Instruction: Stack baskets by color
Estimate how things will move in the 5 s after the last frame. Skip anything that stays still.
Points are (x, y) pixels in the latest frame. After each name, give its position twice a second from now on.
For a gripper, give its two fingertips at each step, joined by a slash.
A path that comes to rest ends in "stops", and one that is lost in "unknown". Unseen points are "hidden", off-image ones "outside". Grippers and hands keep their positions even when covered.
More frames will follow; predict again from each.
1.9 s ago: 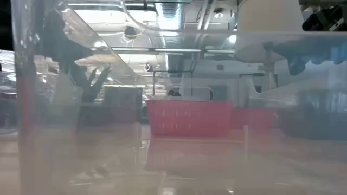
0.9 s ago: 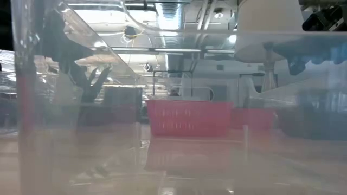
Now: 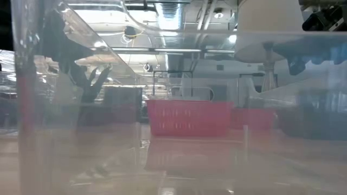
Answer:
robot's left gripper: (93, 54)/(93, 54) (93, 54)/(93, 54) (93, 54)/(93, 54) (93, 51)/(93, 51) (88, 36)/(88, 36) (92, 14)/(92, 14) (107, 17)/(106, 16) (113, 30)/(110, 22) (96, 51)/(98, 42) (63, 73)/(57, 67) (53, 102)/(36, 101)
robot's right gripper: (275, 50)/(273, 52) (275, 50)/(273, 52) (275, 50)/(273, 52) (275, 50)/(273, 52) (274, 30)/(272, 33) outside outside outside (195, 12)/(201, 25) (210, 41)/(215, 52) (225, 29)/(227, 40)

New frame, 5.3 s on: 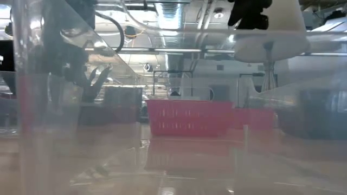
clear plastic bin: (34, 104) (39, 101) (90, 60) (137, 45) (165, 63) (166, 66) (165, 78) (168, 83) (172, 86) (177, 90) (177, 90)
robot's left gripper: (47, 112)/(24, 111) (26, 128)/(18, 128) (133, 45)/(133, 45) (180, 37)/(180, 37) (188, 59)/(188, 59) (190, 67)/(190, 67) (188, 77)/(188, 77) (191, 75)/(190, 76) (196, 73)/(190, 76) (191, 48)/(187, 51) (168, 54)/(176, 47)
robot's right gripper: (228, 26)/(233, 39) (240, 4)/(244, 18) outside outside/(272, 3) outside/(268, 8) outside/(266, 10) outside/(266, 10) outside/(266, 9) outside/(267, 8) outside/(266, 6) outside/(264, 9)

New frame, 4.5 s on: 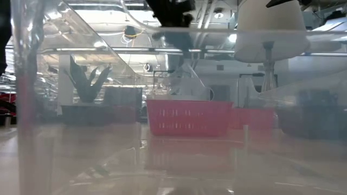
clear plastic bin: (177, 90) (177, 90) (177, 90) (177, 90) (177, 90) (177, 87) (173, 78) (170, 86) (164, 96) (159, 103) (159, 105)
robot's left gripper: (191, 48)/(187, 51) (168, 54)/(176, 47) (174, 71)/(174, 70) (168, 94)/(168, 93) (170, 96)/(170, 95) (172, 87)/(172, 87) (163, 70)/(163, 70) (158, 76)/(158, 76) (154, 90)/(154, 90) (160, 89)/(159, 90) (166, 75)/(166, 71)
robot's right gripper: outside/(266, 6) outside/(264, 9) outside/(263, 9) outside/(263, 8) outside/(263, 8) outside/(263, 8) outside/(264, 10) (256, 0)/(263, 13) (257, 1)/(264, 14) (258, 3)/(265, 15) (255, 0)/(263, 14)

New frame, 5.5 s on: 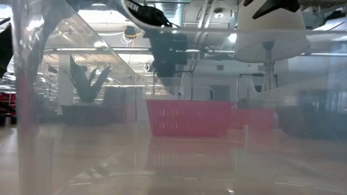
clear plastic bin: (183, 104) (183, 104) (183, 104) (183, 104) (183, 104) (183, 104) (183, 104) (179, 82) (174, 55) (169, 27) (161, 65)
robot's left gripper: (170, 93)/(170, 93) (167, 100)/(167, 100) (170, 70)/(170, 70) (121, 45)/(121, 45) (151, 8)/outside (194, 60)/(197, 34) (193, 95)/(194, 81) (178, 100)/(177, 100) (185, 6)/(185, 6) (159, 42)/(159, 42) (158, 73)/(158, 73)
robot's right gripper: (243, 6)/(252, 18) (234, 17)/(247, 28) (235, 21)/(244, 33) (266, 36)/(265, 50) (259, 49)/(254, 59) (270, 55)/(263, 64) (272, 56)/(265, 65) (272, 56)/(265, 65) (269, 48)/(265, 60) (251, 33)/(251, 49) (245, 36)/(249, 52)

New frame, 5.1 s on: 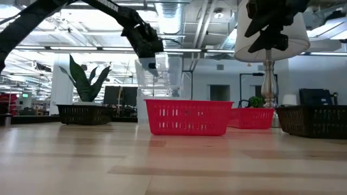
clear plastic bin: (159, 73) (160, 81) (160, 89) (160, 97) stops
robot's left gripper: (157, 76)/(157, 76) (160, 79)/(160, 79) (160, 81)/(160, 81) (160, 87)/(160, 86) (151, 64)/(152, 59) (138, 33)/(136, 24) (134, 18)/(132, 8) (130, 53)/(127, 48) (112, 83)/(113, 83) (102, 95)/(108, 94) (92, 97)/(99, 97)
robot's right gripper: (245, 36)/(249, 52) (244, 38)/(248, 53) (245, 37)/(249, 52) (249, 34)/(252, 50) (258, 38)/(260, 53) (250, 31)/(251, 48) (209, 18)/(210, 36) (217, 20)/(221, 43) (228, 18)/(234, 43) (236, 44)/(242, 62) (276, 77)/(277, 86)

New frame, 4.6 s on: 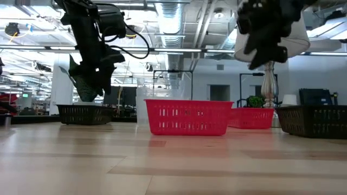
black slotted basket: hidden hidden hidden hidden hidden hidden hidden hidden hidden (259, 36) (223, 49)
robot's left gripper: (102, 96)/(108, 95) (91, 98)/(98, 98) (85, 111)/(92, 112) (97, 98)/(105, 98) (97, 105)/(104, 106) (129, 73)/(132, 71) (148, 55)/(150, 52) (149, 55)/(150, 52) (153, 48)/(155, 41) (166, 14)/(169, 4) (177, 21)/(181, 12)
robot's right gripper: (245, 54)/(250, 70) (277, 78)/(278, 86) (279, 78)/(278, 87) (278, 77)/(277, 86) (276, 77)/(276, 86) outside outside outside outside (283, 56)/(283, 56) (228, 61)/(228, 61)

